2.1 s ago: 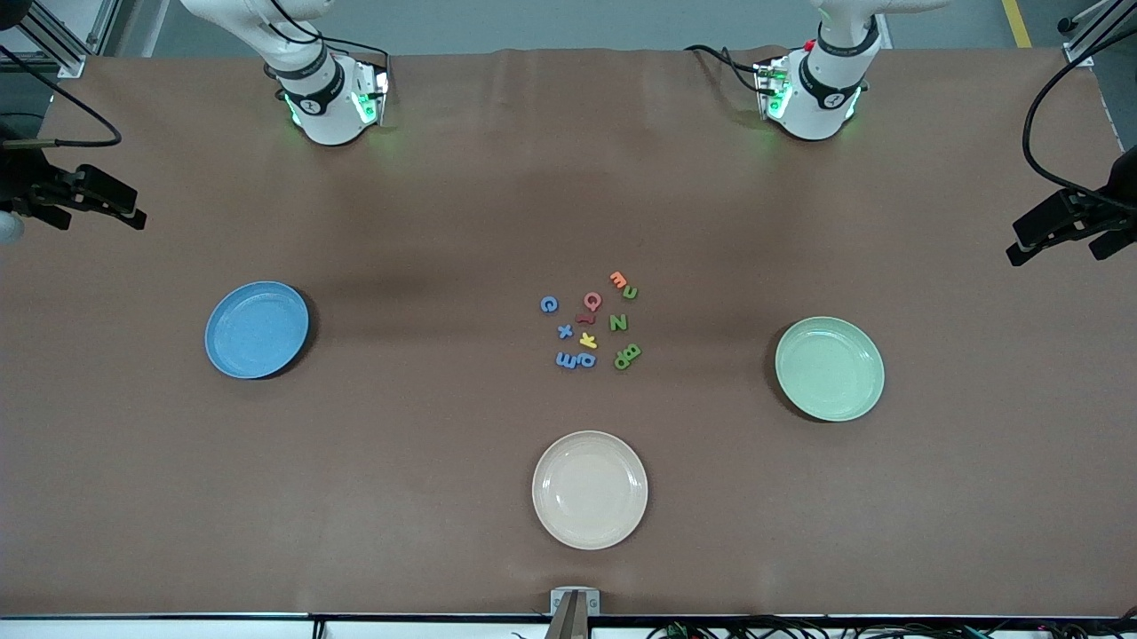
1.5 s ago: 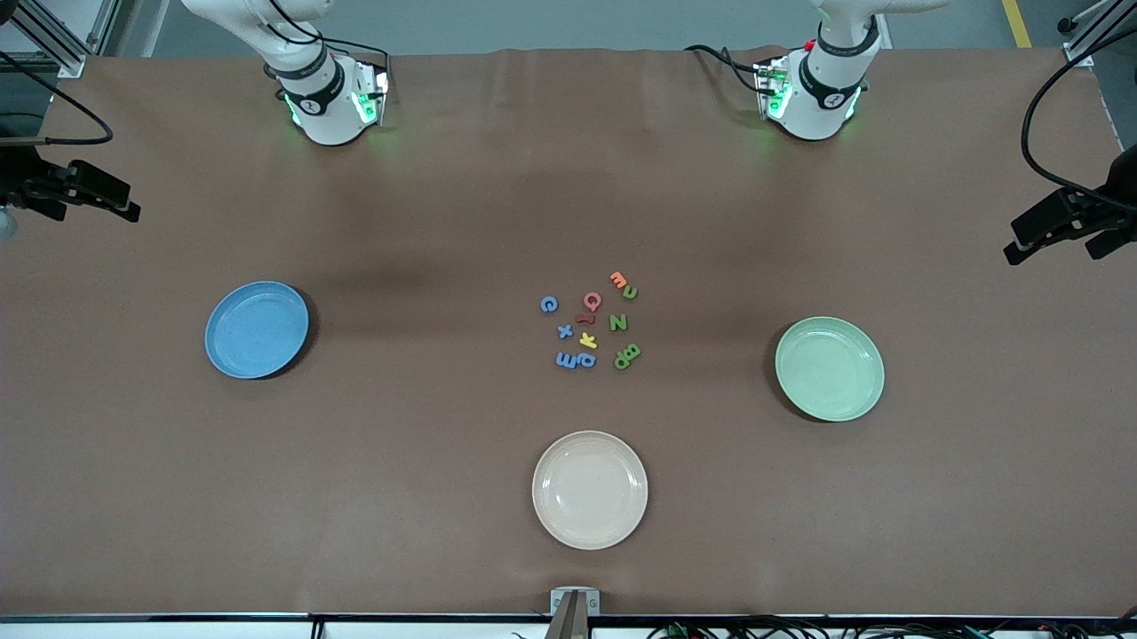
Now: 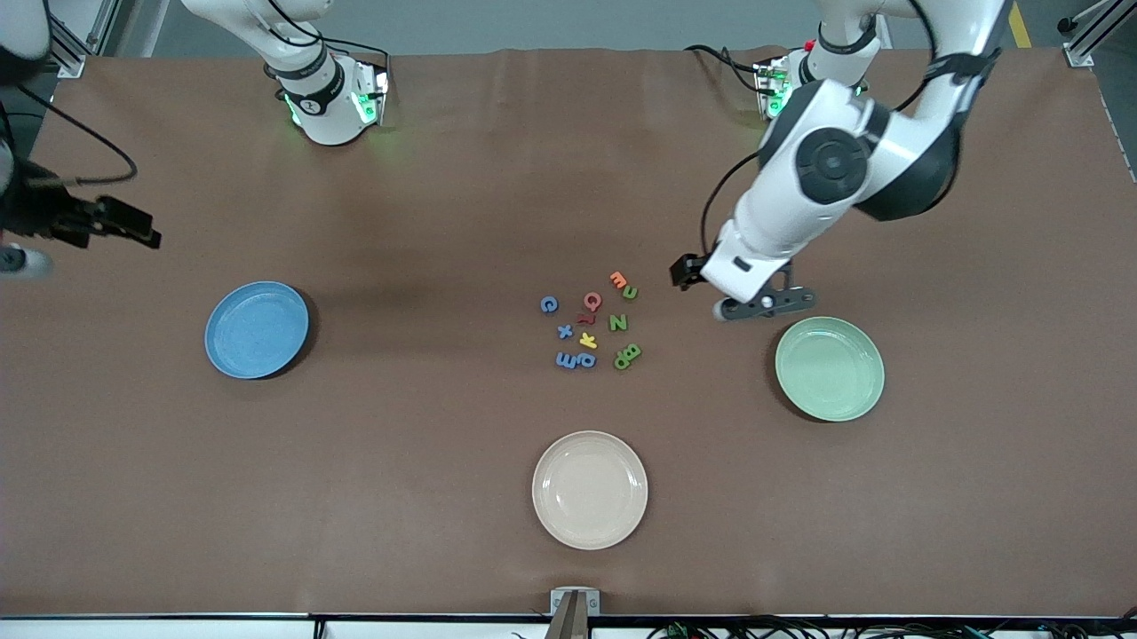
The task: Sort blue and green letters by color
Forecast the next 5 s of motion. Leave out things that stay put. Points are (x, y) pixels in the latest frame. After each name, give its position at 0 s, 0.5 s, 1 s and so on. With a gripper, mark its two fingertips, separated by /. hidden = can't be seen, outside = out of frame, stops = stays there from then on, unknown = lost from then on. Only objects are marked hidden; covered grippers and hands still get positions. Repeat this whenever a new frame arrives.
robot's left gripper: (683, 286)/(737, 279) (625, 310)/(671, 298) (616, 313)/(660, 300) (611, 305)/(652, 294) (617, 303)/(648, 294) (617, 303)/(648, 294) (615, 299)/(645, 291) (620, 298)/(638, 293) (622, 298)/(636, 293) (634, 310)/(648, 305) (678, 321)/(694, 316)
robot's right gripper: (91, 242)/(156, 243) (215, 286)/(275, 290) (401, 306)/(455, 307) (489, 298)/(538, 302) (518, 295)/(563, 299) (525, 297)/(568, 301) (532, 297)/(565, 300) (535, 301)/(565, 304) (537, 304)/(561, 306) (525, 306)/(541, 308) (404, 311)/(422, 312)

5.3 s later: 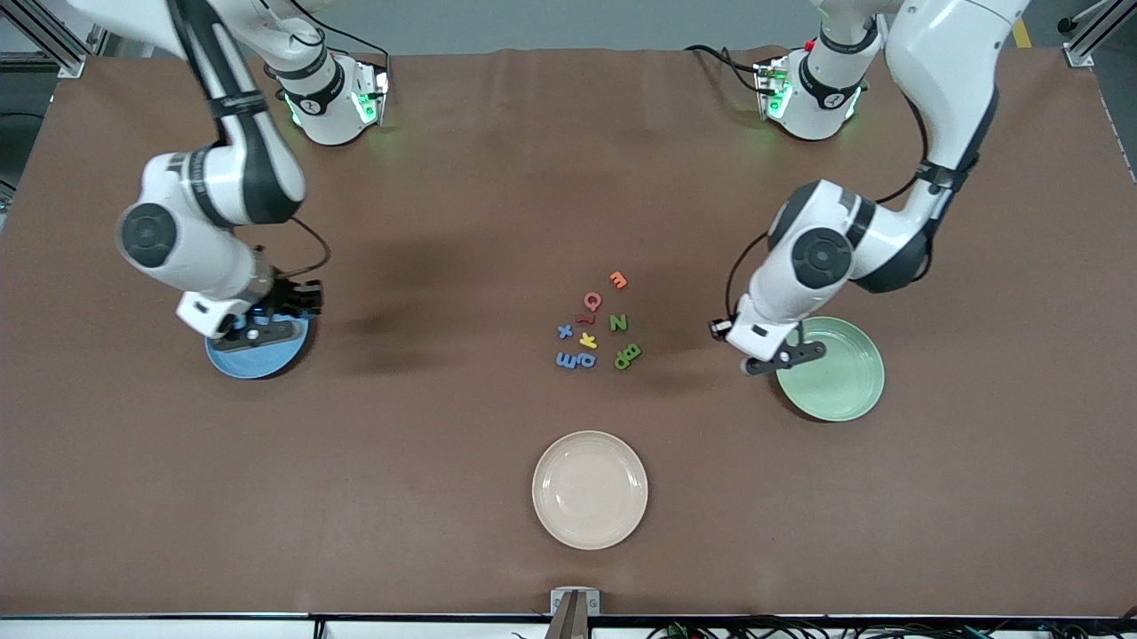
robot's left gripper: (724, 337)/(740, 333) (798, 361)/(815, 356) (814, 364)/(830, 359) (808, 353)/(823, 349) (802, 356)/(835, 347) (765, 352)/(808, 343) (701, 333)/(747, 324) (644, 318)/(688, 308) (624, 322)/(668, 311) (616, 331)/(660, 321) (612, 331)/(655, 321)
robot's right gripper: (302, 313)/(320, 309) (246, 313)/(262, 308) (237, 311)/(280, 301) (259, 306)/(311, 307) (291, 306)/(343, 314) (435, 296)/(484, 305) (529, 305)/(575, 316) (549, 317)/(582, 324) (550, 321)/(579, 327) stops

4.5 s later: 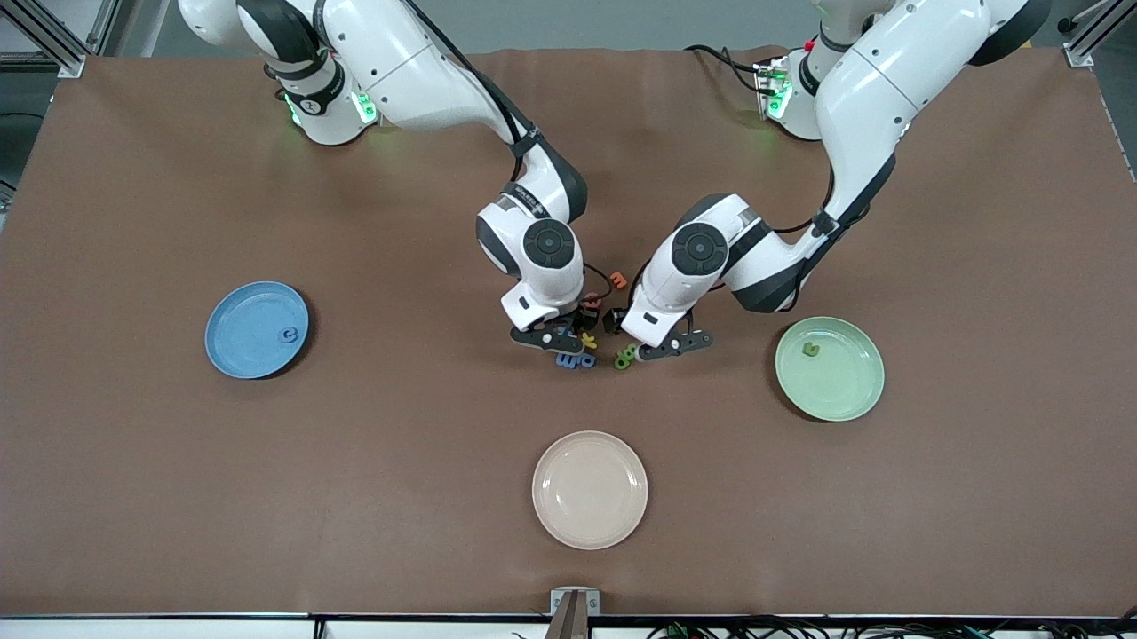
robot's left gripper: (617, 330)/(660, 321) (612, 331)/(655, 321) (613, 331)/(656, 322) (610, 329)/(652, 320) (602, 321)/(645, 314) (606, 322)/(639, 316) (610, 323)/(631, 319) (616, 327)/(631, 324) (658, 347)/(673, 342) (729, 356)/(745, 351) (792, 363)/(808, 359)
robot's right gripper: (549, 324)/(576, 329) (551, 326)/(576, 331) (556, 331)/(568, 333) (494, 352)/(508, 352) (354, 353)/(367, 348) (257, 342)/(269, 336) (243, 332)/(263, 321) (242, 337)/(286, 318) (343, 334)/(392, 332) (407, 323)/(451, 342) (370, 332)/(413, 354)

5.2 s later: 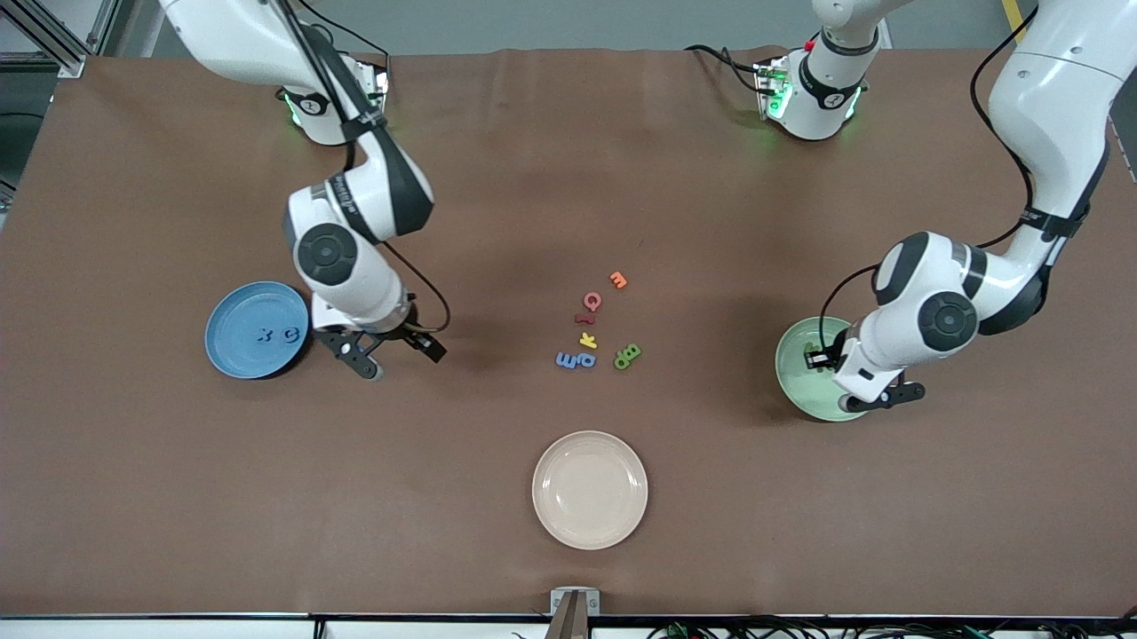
robot's left gripper: (813, 364)/(829, 360) (840, 358)/(856, 356) (837, 357)/(855, 355) (824, 359)/(860, 355) (771, 354)/(814, 347) (694, 345)/(740, 333) (666, 352)/(712, 340) (644, 348)/(692, 347) (640, 343)/(682, 367) (620, 346)/(653, 370) (620, 345)/(645, 365)
robot's right gripper: (394, 325)/(431, 354) (499, 333)/(506, 380) (551, 343)/(547, 387) (562, 348)/(558, 387) (569, 345)/(565, 381) (570, 346)/(567, 377) (573, 355)/(572, 367) (544, 344)/(549, 356) (460, 327)/(474, 332) (313, 304)/(328, 304) (249, 308)/(263, 304)

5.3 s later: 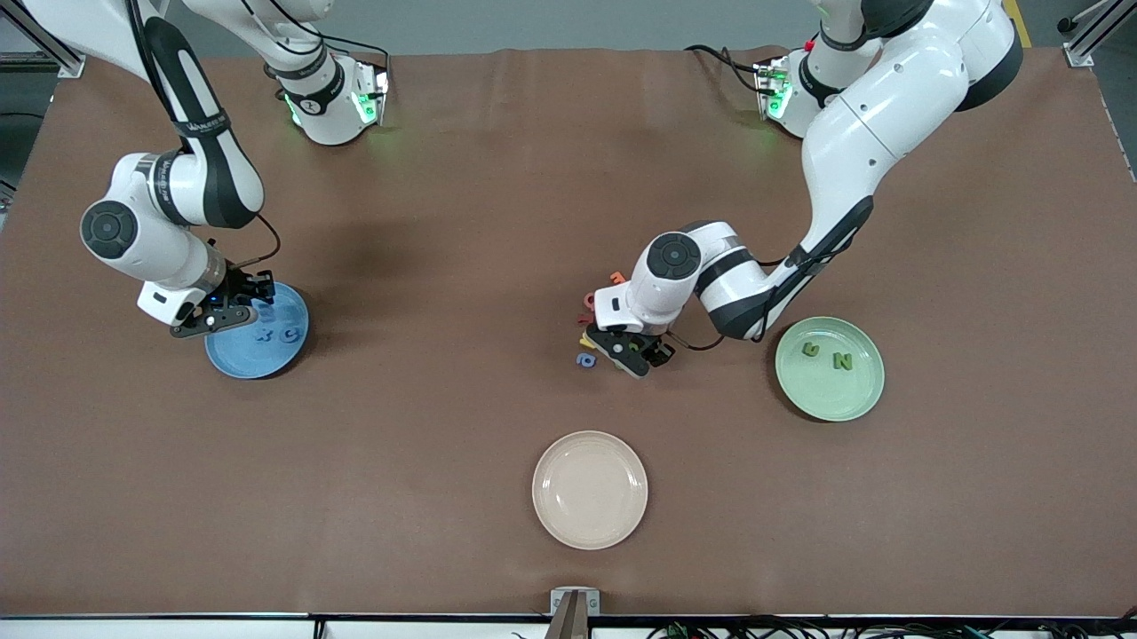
robot's left gripper: (619, 344)/(641, 362) (624, 349)/(636, 358) (628, 353)/(639, 361) (652, 356)/(664, 364) (703, 352)/(715, 360) (768, 358)/(781, 365) (812, 368)/(825, 375) (828, 371)/(841, 378) (823, 371)/(836, 378) (817, 367)/(840, 381) (807, 363)/(851, 387)
robot's right gripper: (249, 304)/(267, 300) (233, 308)/(279, 298) (326, 309)/(374, 311) (445, 321)/(492, 328) (532, 333)/(577, 342) (556, 344)/(600, 354) (561, 352)/(602, 363) (569, 353)/(596, 360) (572, 354)/(588, 359) (500, 363)/(518, 366) (367, 358)/(387, 358)

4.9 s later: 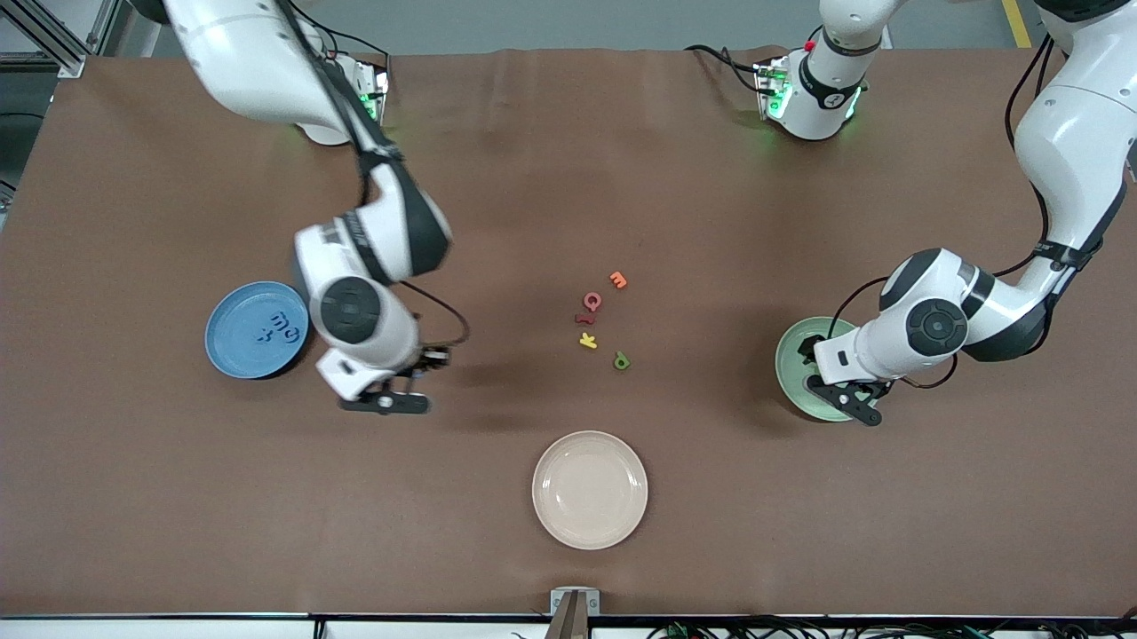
robot's left gripper: (810, 362)/(852, 387) (763, 367)/(811, 380) (694, 375)/(743, 369) (632, 372)/(676, 356) (612, 382)/(648, 354) (605, 376)/(638, 348) (611, 371)/(631, 354) (616, 368)/(626, 359) (634, 383)/(644, 373) (697, 360)/(708, 351) (773, 346)/(785, 339)
robot's right gripper: (399, 364)/(419, 365) (279, 336)/(298, 332) (237, 316)/(255, 311) (215, 311)/(259, 299) (175, 285)/(228, 278) (96, 252)/(166, 248) (70, 253)/(144, 254) (59, 249)/(134, 251) (72, 241)/(143, 243) (56, 203)/(129, 205) (44, 175)/(118, 178)

